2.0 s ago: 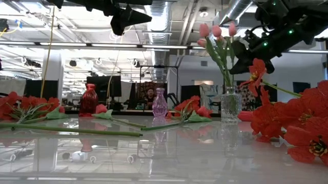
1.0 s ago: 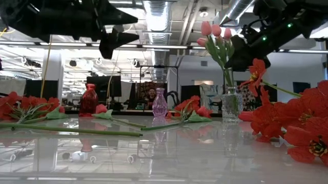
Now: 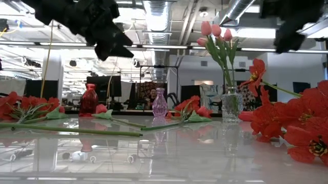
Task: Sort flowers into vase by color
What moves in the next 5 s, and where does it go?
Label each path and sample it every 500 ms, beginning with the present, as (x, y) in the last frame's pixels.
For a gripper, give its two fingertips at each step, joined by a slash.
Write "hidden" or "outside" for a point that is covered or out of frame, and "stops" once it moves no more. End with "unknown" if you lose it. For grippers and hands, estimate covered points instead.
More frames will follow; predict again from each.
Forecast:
light pink tulip: hidden hidden hidden hidden hidden hidden (295, 8) hidden (225, 3) (224, 11) (220, 22)
robot's left gripper: (133, 56)/(132, 46) (139, 51)/(138, 44) (139, 51)/(137, 45) (139, 51)/(137, 45) (139, 51)/(137, 45) (139, 51)/(137, 45) (139, 52)/(137, 44) (137, 53)/(136, 45) (135, 57)/(134, 48) stops
robot's right gripper: (280, 39)/(276, 55) outside outside outside outside outside outside outside outside (220, 14)/(221, 14) (218, 24)/(219, 24)

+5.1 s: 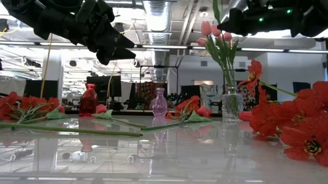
clear glass vase: (232, 105) (232, 105) (232, 105) (232, 105) (233, 105) (233, 105) (235, 105) (237, 105) (239, 105) (241, 105) (242, 105)
light pink tulip: (219, 24) (216, 32) (216, 34) (217, 39) (218, 46) (220, 53) (222, 56) (223, 57) (225, 57) stops
robot's right gripper: (217, 27)/(218, 27) (216, 34)/(216, 35) (216, 36)/(216, 37) (216, 43)/(217, 44) (218, 53)/(219, 53) (219, 56)/(220, 56) (220, 60)/(220, 60) (222, 56)/(223, 57) (226, 59)/(227, 59) (227, 65)/(228, 65) (225, 64)/(229, 64)

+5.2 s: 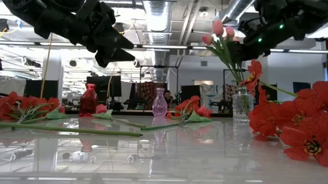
red flower bunch: (184, 110) (184, 110) (184, 110) (184, 110) (184, 110) (184, 110) (190, 110) (191, 88) (162, 48) (116, 32) (115, 34)
robot's left gripper: (134, 59)/(133, 48) (136, 55)/(134, 44) (116, 67)/(116, 58) (110, 85)/(119, 75) (170, 105)/(183, 95) (179, 121)/(193, 116) (179, 121)/(186, 120) (183, 89)/(183, 89) (148, 44)/(148, 44) (110, 42)/(110, 42) (104, 47)/(104, 47)
robot's right gripper: (226, 62)/(231, 61) (231, 51)/(239, 52) (243, 45)/(247, 53) (259, 37)/(256, 48) (269, 45)/(262, 54) (278, 40)/(268, 50) (277, 40)/(268, 49) (274, 40)/(266, 49) (268, 39)/(262, 48) (258, 42)/(255, 49) (245, 57)/(246, 61)

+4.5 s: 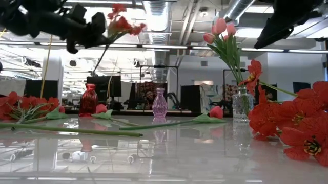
red flower bunch: (116, 32) (115, 34) (113, 37) (107, 38) (105, 44) (110, 54) (110, 58) (108, 58) stops
robot's left gripper: (110, 42)/(110, 42) (104, 47)/(104, 47) (105, 50)/(105, 50) (100, 55)/(100, 55) (100, 58)/(100, 58) (101, 69)/(101, 69) (100, 70)/(102, 69) (99, 76)/(105, 75) (102, 78)/(107, 78) (88, 64)/(93, 62) (85, 60)/(86, 53)
robot's right gripper: (258, 42)/(255, 49) (245, 57)/(246, 61) (238, 55)/(239, 60) (237, 55)/(239, 60) (236, 53)/(237, 59) (236, 53)/(237, 58) (236, 53)/(237, 58) (236, 53)/(237, 59) (236, 53)/(237, 59) (236, 53)/(237, 58) (231, 41)/(231, 50)

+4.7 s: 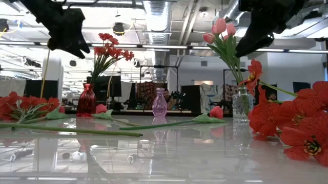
red flower bunch: (298, 116) (298, 116) (298, 116) (298, 116) (298, 116) (295, 103) (277, 41) (250, 3) (208, 2) (175, 2) (176, 2)
robot's left gripper: (85, 58)/(89, 54) (84, 61)/(83, 53) (76, 62)/(72, 54) (80, 62)/(74, 53) (77, 71)/(68, 63) (72, 67)/(61, 57) (74, 65)/(64, 56) (84, 22)/(68, 3) outside outside outside
robot's right gripper: (236, 51)/(237, 57) (231, 32)/(229, 46) (232, 39)/(230, 54) outside/(316, 55) outside outside outside outside outside outside outside

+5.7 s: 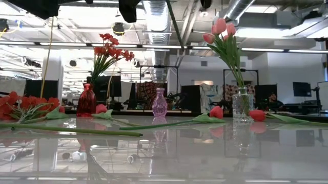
red flower bunch: (168, 2) (165, 2) (164, 2) (137, 2) (111, 8) (100, 17) (98, 26) (98, 35) (96, 46) (96, 53) (96, 53)
robot's left gripper: outside outside outside outside (100, 16)/(100, 16) (96, 29)/(96, 29) (98, 40)/(98, 40) (98, 47)/(98, 47) (96, 63)/(96, 63) (92, 69)/(98, 68) (84, 55)/(94, 53)
robot's right gripper: outside outside outside outside outside (187, 3)/(188, 10) (186, 14)/(187, 20) (187, 18)/(187, 23) (188, 20)/(188, 25) stops

